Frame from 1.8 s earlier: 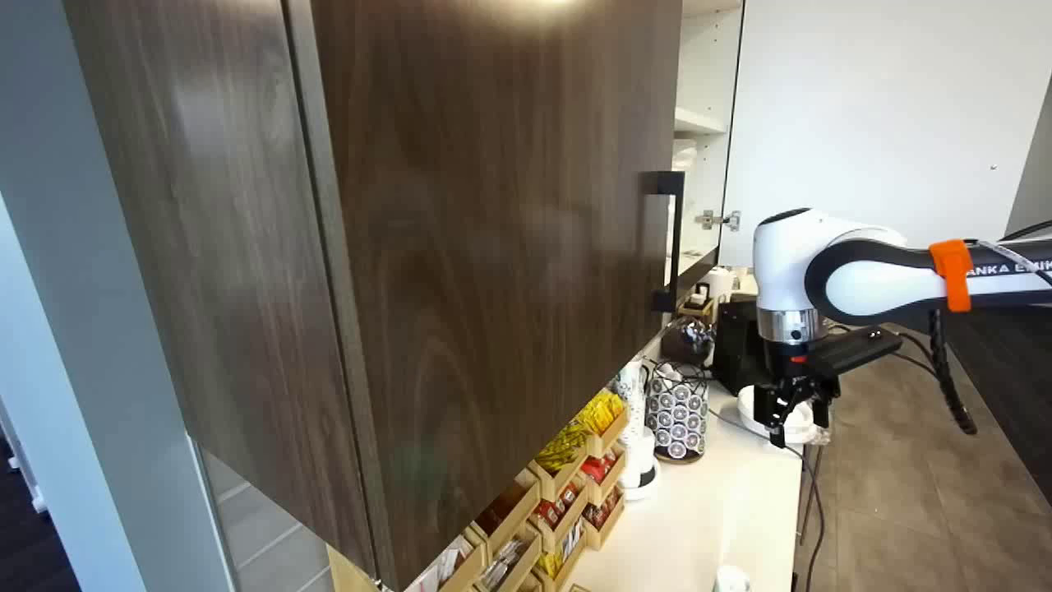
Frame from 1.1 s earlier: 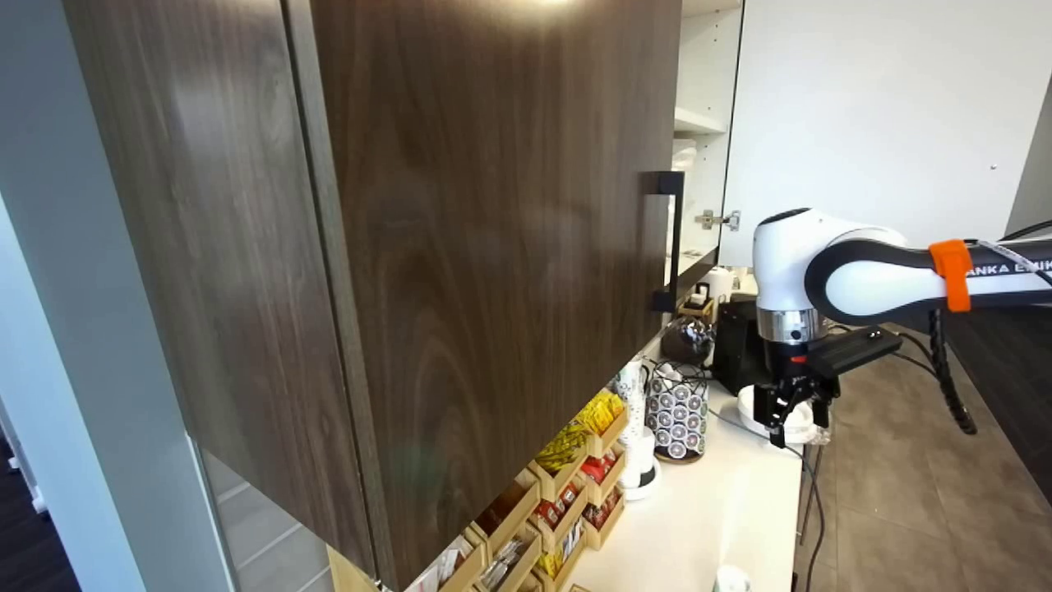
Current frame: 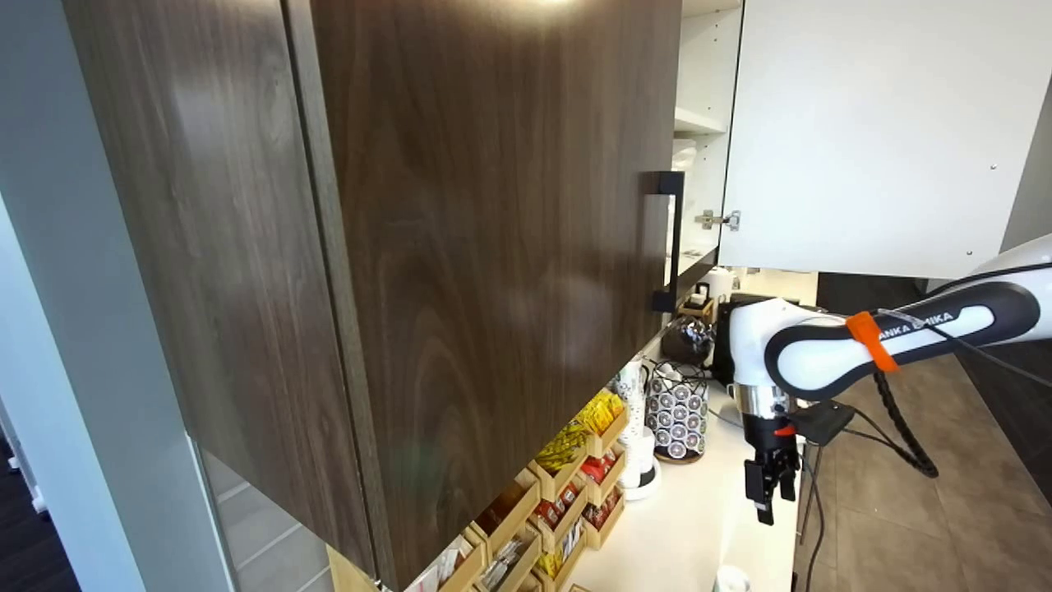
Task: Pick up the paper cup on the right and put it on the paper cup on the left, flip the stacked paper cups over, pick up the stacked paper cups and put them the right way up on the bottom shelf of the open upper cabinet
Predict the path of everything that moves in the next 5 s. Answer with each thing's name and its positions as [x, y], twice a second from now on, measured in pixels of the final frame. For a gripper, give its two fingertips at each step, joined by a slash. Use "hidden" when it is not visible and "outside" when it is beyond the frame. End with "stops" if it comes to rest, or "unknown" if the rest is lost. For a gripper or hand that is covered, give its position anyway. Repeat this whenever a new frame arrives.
gripper: [788, 500]/[769, 523] [791, 545]/[777, 573] [788, 544]/[774, 572] [764, 560]/[750, 590] [750, 566]/outside [744, 565]/outside [745, 571]/outside [739, 578]/outside [745, 556]/[736, 579] [737, 546]/[732, 575] [719, 561]/outside

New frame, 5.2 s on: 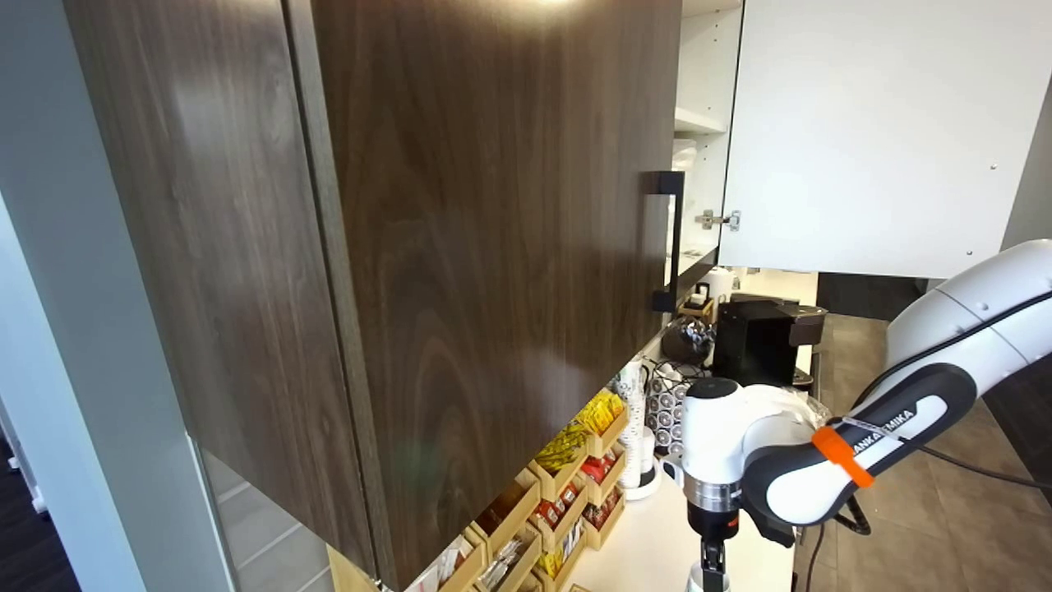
patterned paper cup: [708, 589] [700, 590] [695, 590] hidden hidden hidden [715, 569] [720, 577] [719, 583] [705, 577] [690, 566]
patterned paper cup: hidden hidden hidden hidden hidden hidden [717, 572] [722, 580] [722, 585] [709, 579] [694, 567]
gripper: [713, 571]/outside [703, 583]/outside [701, 585]/outside outside outside outside [714, 553]/[708, 582] [739, 547]/[732, 580] [739, 557]/[732, 589] [730, 548]/[720, 590] [725, 543]/[713, 586]

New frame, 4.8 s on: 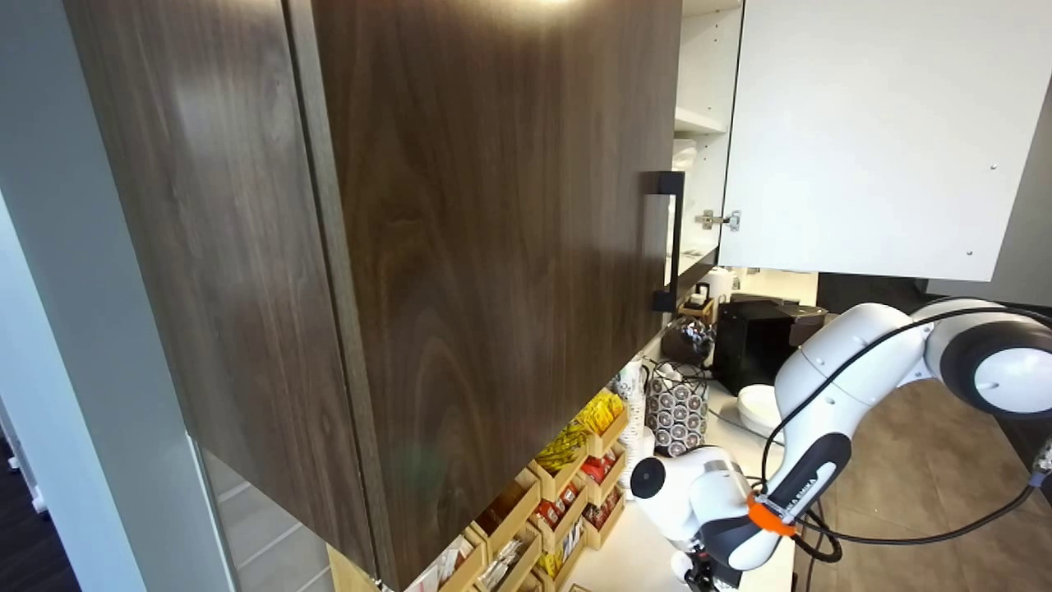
patterned paper cup: [697, 571] [681, 560] [664, 549] [655, 541] [664, 548] [673, 557] [670, 558] [666, 559] [662, 559] [677, 543] [692, 527]
patterned paper cup: [700, 572] [684, 560] [667, 548] [656, 540] [667, 546] [677, 555] [673, 556] [669, 556] [664, 556] [678, 540] [692, 524]
gripper: [726, 544]/[714, 587] [719, 550]/[702, 590] [723, 557]/[700, 588] [731, 547]/[699, 565] [741, 536]/[702, 536] [734, 550]/[695, 534] [717, 568]/[680, 544] [702, 570]/[679, 553] [688, 559]/[686, 558] [684, 533]/[682, 532] [701, 507]/[699, 506]

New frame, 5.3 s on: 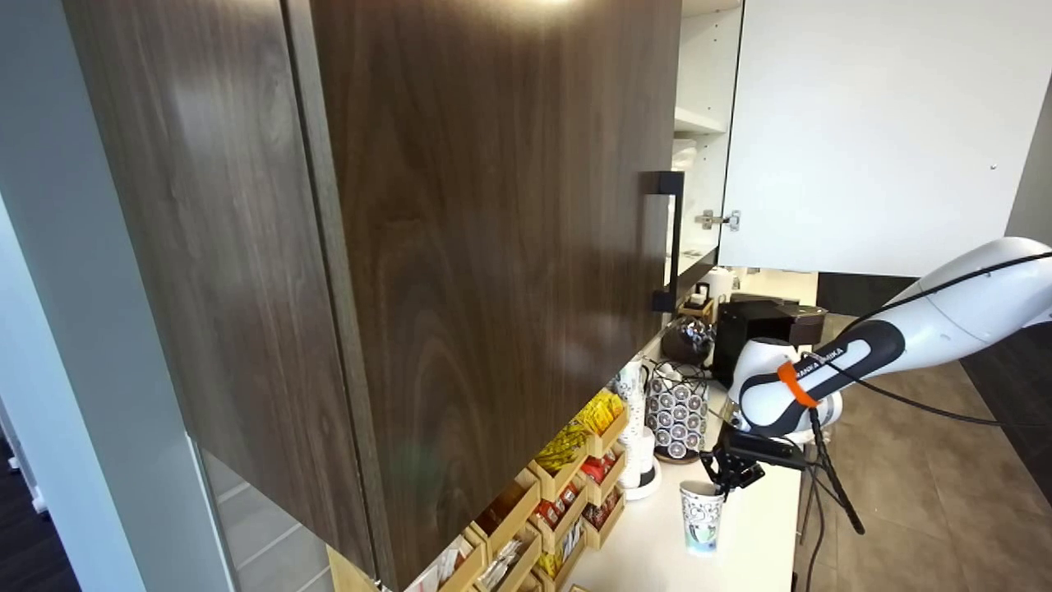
patterned paper cup: [702, 516] [698, 495] [698, 446] [707, 415] [718, 395] [723, 356] [738, 317] [733, 268] [704, 243] [687, 240] [672, 240]
patterned paper cup: [702, 513] [698, 492] [698, 443] [707, 411] [718, 391] [723, 353] [738, 314] [733, 265] [704, 240] [687, 237] [672, 237]
gripper: [721, 500]/[719, 499] [720, 490]/[718, 490] [713, 427]/[711, 427] [734, 380]/[732, 380] [737, 376]/[735, 376] [743, 335]/[741, 335] [758, 295]/[756, 295] [756, 245]/[754, 245] [722, 220]/[721, 219] [691, 219]/[689, 218] [683, 223]/[674, 221]

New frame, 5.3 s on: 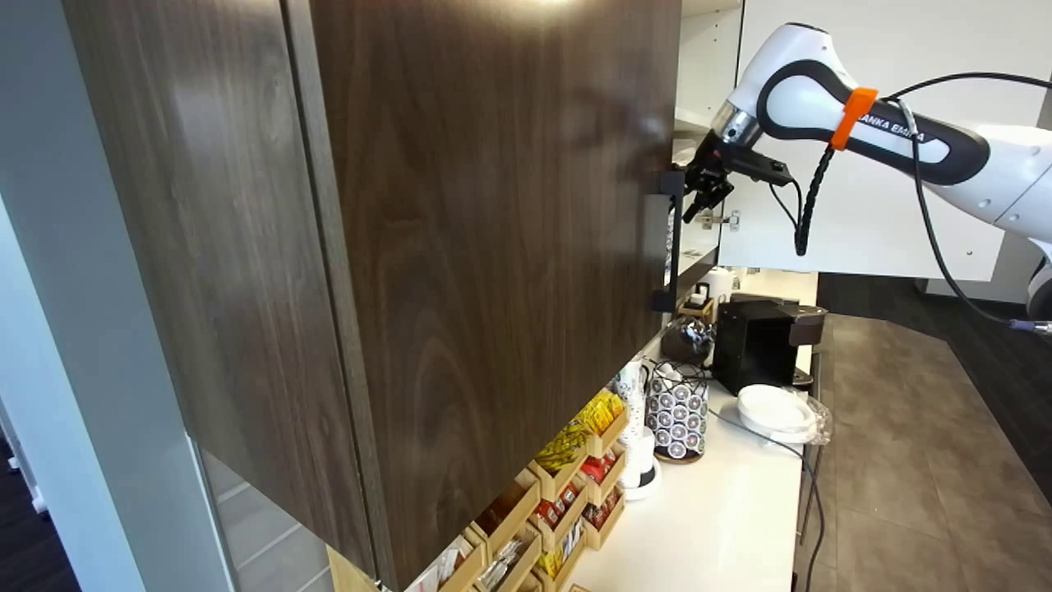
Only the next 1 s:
gripper: [686, 221]/[666, 216] [702, 203]/[668, 194] [728, 180]/[696, 174]

